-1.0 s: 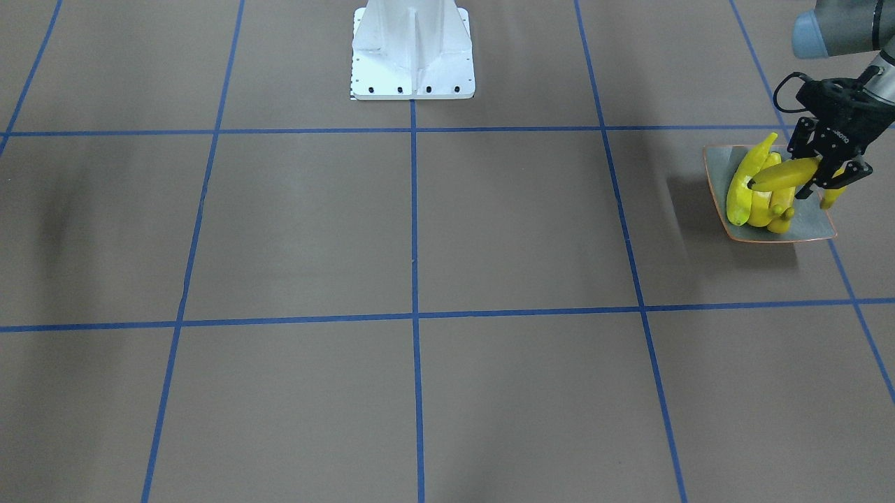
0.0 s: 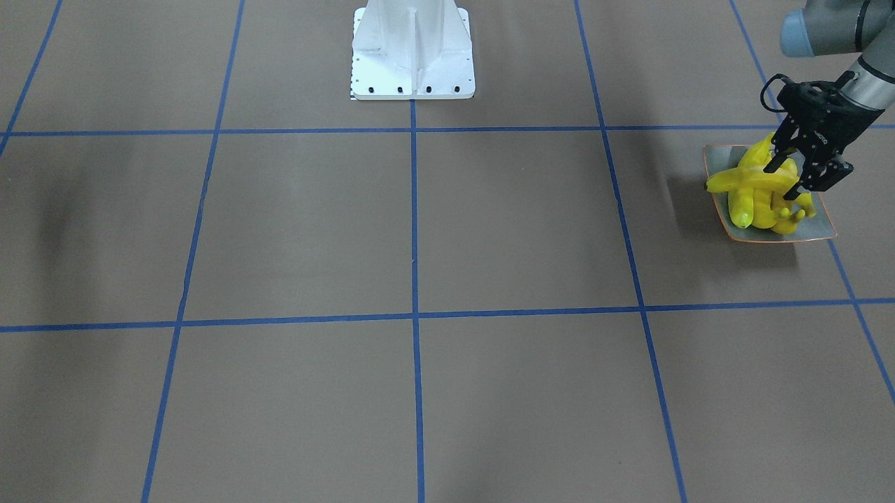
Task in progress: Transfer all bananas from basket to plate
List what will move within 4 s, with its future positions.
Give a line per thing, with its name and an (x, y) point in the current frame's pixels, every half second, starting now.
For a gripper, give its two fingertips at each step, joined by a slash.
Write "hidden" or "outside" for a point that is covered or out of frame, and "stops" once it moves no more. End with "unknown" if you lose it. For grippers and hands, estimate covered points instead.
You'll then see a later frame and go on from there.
robot's left gripper: (786, 199)/(768, 174) (788, 202)/(763, 166) (856, 209)/(809, 173) outside/(871, 176) outside outside outside outside outside

